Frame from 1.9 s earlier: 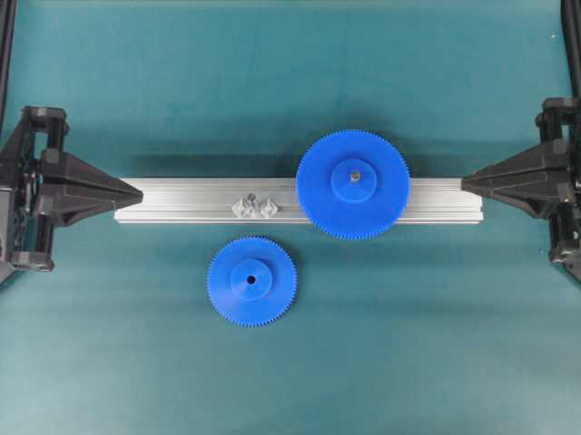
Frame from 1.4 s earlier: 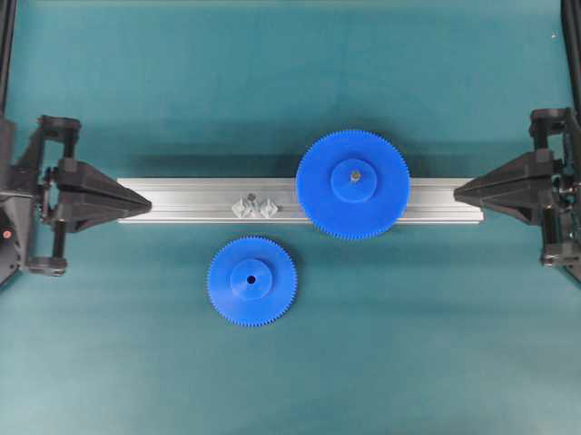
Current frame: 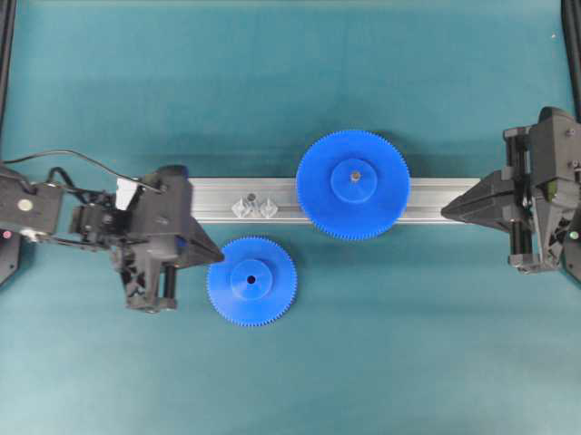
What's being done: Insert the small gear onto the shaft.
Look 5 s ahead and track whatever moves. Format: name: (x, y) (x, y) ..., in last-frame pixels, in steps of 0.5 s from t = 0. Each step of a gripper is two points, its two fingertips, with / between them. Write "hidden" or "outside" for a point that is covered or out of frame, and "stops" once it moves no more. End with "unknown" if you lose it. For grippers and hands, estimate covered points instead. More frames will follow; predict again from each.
robot's left gripper: (219, 257)/(219, 261) (234, 263)/(234, 267) (251, 266)/(251, 270) (254, 279)/(254, 282) (249, 279)/(248, 282) (251, 277)/(251, 283) (255, 251)/(251, 311) (257, 252)/(254, 311) (255, 253)/(252, 311) (258, 252)/(255, 310) (255, 259)/(252, 303)

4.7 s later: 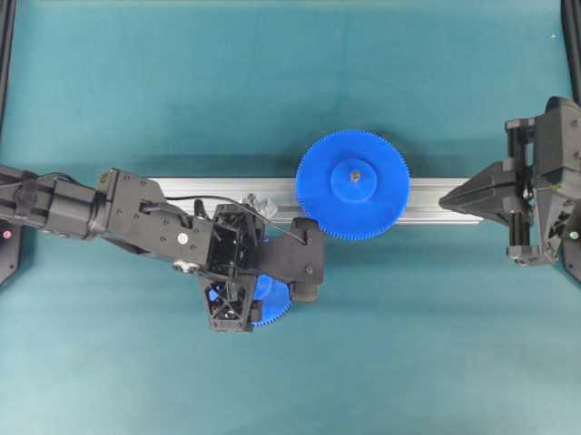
small blue gear: (251, 281) (251, 281) (251, 281) (254, 279) (259, 268) (257, 240) (256, 202) (256, 195) (260, 190) (258, 189) (255, 196)
robot's left gripper: (258, 253)/(255, 310) (252, 259)/(249, 303) (252, 259)/(249, 303) (260, 256)/(257, 301) (270, 248)/(266, 298) (256, 203)/(253, 253) (261, 169)/(258, 220) (261, 162)/(258, 213) (263, 158)/(261, 208) (262, 160)/(261, 208) (257, 170)/(257, 216)

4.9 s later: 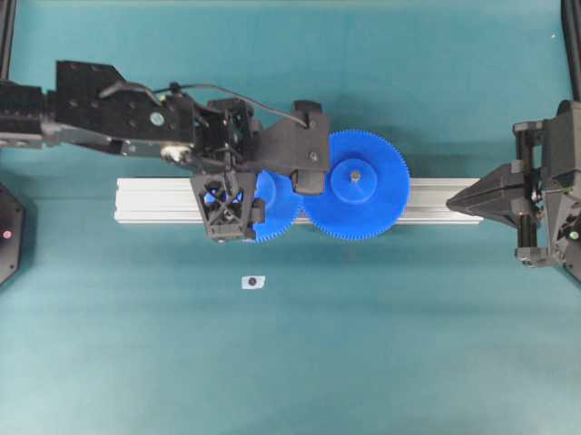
robot's left gripper: (258, 168)/(259, 215) (256, 173)/(257, 218) (250, 170)/(251, 215) (249, 171)/(249, 216) (249, 171)/(248, 216) (249, 171)/(248, 216) (239, 165)/(239, 219) (244, 163)/(243, 217) (250, 160)/(250, 215) (251, 151)/(250, 210) (250, 153)/(248, 213)

